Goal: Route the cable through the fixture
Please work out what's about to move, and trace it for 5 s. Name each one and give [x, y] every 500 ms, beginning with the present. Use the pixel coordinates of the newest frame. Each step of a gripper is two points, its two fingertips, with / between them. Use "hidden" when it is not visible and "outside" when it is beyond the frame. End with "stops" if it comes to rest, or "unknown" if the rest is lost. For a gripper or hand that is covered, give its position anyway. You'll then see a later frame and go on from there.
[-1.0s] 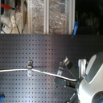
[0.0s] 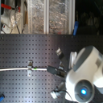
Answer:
white cable with green marks: [51, 70] [51, 66] [51, 65] [51, 66] [51, 67] [51, 68] [51, 69] [51, 72] [51, 71] [51, 70] [51, 69]
robot's right gripper: [67, 71]/[67, 70] [61, 69]/[62, 68] [58, 67]/[58, 66] [56, 67]/[56, 66] [55, 66]/[56, 65] [55, 66]/[55, 65] [53, 66]/[53, 65] [54, 70]/[54, 69] [54, 70]/[54, 69] [53, 69]/[54, 68] [53, 69]/[53, 68]

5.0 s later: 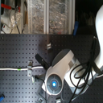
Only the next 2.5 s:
white cable with green marks: [51, 69] [51, 67] [51, 64] [51, 62] [51, 63] [51, 64]
robot's right gripper: [53, 69]/[53, 68] [56, 66]/[56, 65] [58, 62]/[59, 61] [54, 62]/[54, 62] [54, 64]/[54, 63] [53, 63]/[53, 63]

